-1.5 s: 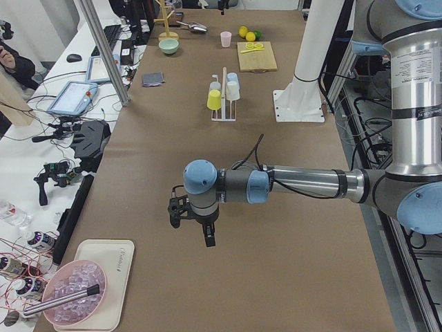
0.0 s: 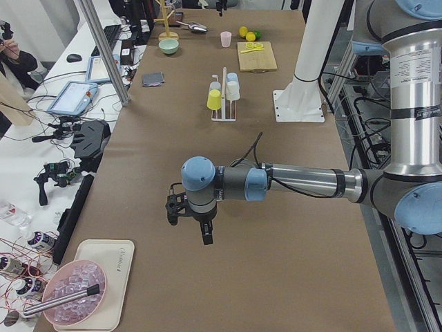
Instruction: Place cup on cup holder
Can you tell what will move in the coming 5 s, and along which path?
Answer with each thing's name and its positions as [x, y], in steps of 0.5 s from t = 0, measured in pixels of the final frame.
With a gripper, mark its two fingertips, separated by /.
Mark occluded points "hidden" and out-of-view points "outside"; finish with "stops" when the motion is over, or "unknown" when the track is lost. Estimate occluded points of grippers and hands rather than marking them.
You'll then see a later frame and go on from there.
robot's left gripper: [208, 240]/[206, 216] [208, 238]/[206, 213] [196, 231]/[195, 207] [178, 203]/[181, 183] [172, 189]/[178, 170] [172, 184]/[179, 167] [175, 186]/[182, 169] [187, 188]/[192, 171] [197, 192]/[202, 176] [207, 196]/[211, 180] [213, 200]/[216, 183]
robot's right gripper: [220, 16]/[224, 10] [217, 16]/[221, 10] [211, 22]/[214, 16] [207, 26]/[211, 20] [206, 28]/[210, 22] [208, 32]/[211, 25] [211, 36]/[214, 29] [214, 41]/[216, 34] [217, 42]/[217, 36] stops

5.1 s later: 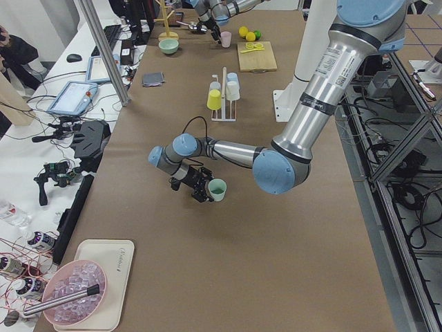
mint green cup: [217, 190] [217, 190] [217, 190] [217, 190] [218, 189] [218, 189] [217, 186] [212, 179] [208, 173] [200, 167] [191, 162]
pink cup: [226, 39] [226, 39] [226, 39] [226, 39] [226, 39] [226, 39] [226, 38] [224, 37] [222, 36] [218, 36] [213, 36]
robot's left gripper: [213, 201]/[217, 184] [215, 203]/[218, 186] [215, 202]/[218, 185] [216, 201]/[219, 185] [218, 201]/[221, 184] [219, 201]/[222, 186] [221, 197]/[223, 185] [216, 191]/[218, 178] [207, 184]/[213, 173] [196, 178]/[204, 168] [183, 174]/[194, 166]
robot's right gripper: [220, 43]/[220, 37] [221, 43]/[222, 37] [223, 44]/[223, 38] [224, 45]/[224, 39] [224, 45]/[224, 39] [225, 46]/[225, 40] [226, 46]/[226, 42] [226, 45]/[226, 41] [223, 43]/[222, 39] [217, 43]/[216, 41] [211, 42]/[211, 42]

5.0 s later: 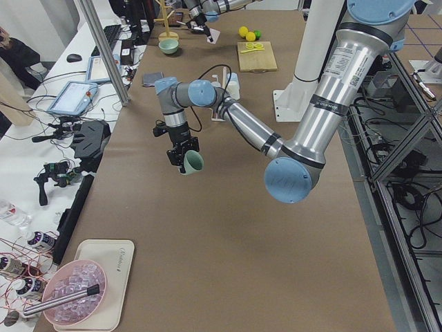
mint green cup: [191, 163] [181, 158] [172, 152] [180, 123] [188, 95] [200, 82] [215, 81] [228, 80] [222, 80] [216, 81] [212, 81]
pink cup: [213, 36] [210, 35] [208, 34] [206, 32] [203, 29] [203, 31] [203, 36] [204, 40] [206, 44] [209, 50] [211, 55]
robot's left gripper: [184, 174]/[195, 166] [172, 170]/[183, 163] [160, 157]/[171, 151] [160, 132]/[170, 125] [174, 100]/[185, 92] [196, 86]/[207, 78] [211, 81]/[221, 74] [219, 83]/[229, 77] [213, 83]/[223, 77] [205, 85]/[214, 78] [202, 84]/[210, 77]
robot's right gripper: [211, 42]/[211, 42] [208, 40]/[207, 42] [204, 38]/[205, 42] [197, 30]/[198, 37] [196, 23]/[195, 33] [201, 26]/[197, 36] [202, 30]/[197, 40] [204, 33]/[196, 41] [207, 37]/[198, 43] [214, 45]/[203, 50] [216, 50]/[205, 54]

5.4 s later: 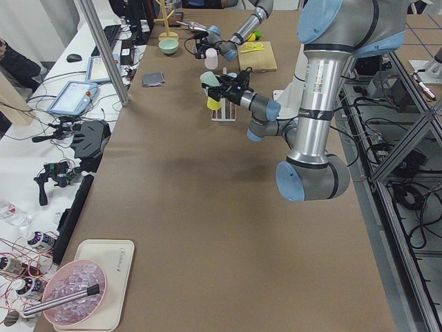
mint green cup: [211, 81] [210, 82] [210, 82] [210, 82] [210, 82] [210, 81] [211, 81] [212, 78] [214, 73] [218, 72] [224, 75]
pink cup: [211, 59] [213, 63] [213, 65] [213, 68] [214, 71] [214, 75] [214, 79] stops
robot's left gripper: [202, 84]/[209, 76] [201, 85]/[209, 78] [201, 86]/[209, 78] [201, 86]/[209, 79] [201, 85]/[209, 77] [201, 85]/[209, 77] [202, 85]/[209, 77] [202, 81]/[210, 73] [204, 73]/[212, 66] [211, 76]/[219, 69] [218, 78]/[228, 71]
robot's right gripper: [216, 53]/[205, 56] [218, 56]/[207, 59] [219, 60]/[208, 63] [219, 62]/[208, 65] [220, 64]/[209, 67] [221, 63]/[206, 66] [217, 60]/[201, 63] [206, 49]/[190, 55] [196, 42]/[184, 52] [193, 43]/[186, 55] [193, 43]/[193, 55]

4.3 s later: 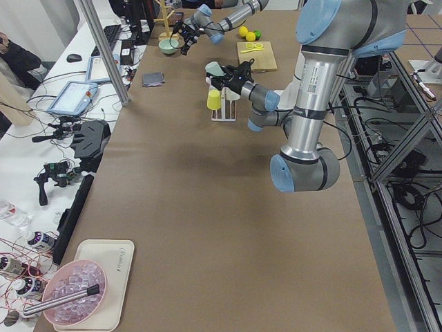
mint green cup: [215, 71] [221, 74] [227, 77] [233, 81] stops
robot's left gripper: [206, 74]/[215, 67] [216, 77]/[225, 70] [222, 80]/[231, 74] [224, 83]/[232, 77] [222, 83]/[231, 76] [222, 81]/[231, 75] [224, 81]/[233, 75] stops
robot's right gripper: [194, 42]/[184, 54] [191, 42]/[189, 55] [198, 45]/[201, 55] [205, 48]/[209, 54] [209, 48]/[212, 53] [214, 47]/[216, 51] [219, 42]/[219, 42] [222, 36]/[219, 33] [226, 35]/[223, 31] [224, 28]/[223, 23] [222, 24]/[223, 19]

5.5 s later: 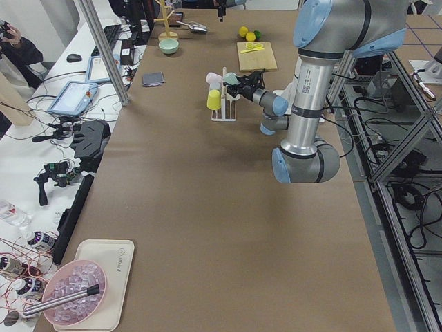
mint green cup: [232, 81] [232, 83] [233, 89] [234, 96] [234, 100] [234, 100] [234, 100] hidden hidden hidden [234, 100]
robot's left gripper: [223, 83]/[231, 77] [223, 85]/[231, 79] [223, 86]/[232, 80] [223, 89]/[234, 82] [223, 89]/[234, 80] [220, 77]/[231, 69] [203, 78]/[215, 72] [187, 95]/[198, 94] [181, 116]/[194, 115] [176, 144]/[190, 140] [183, 180]/[196, 168]

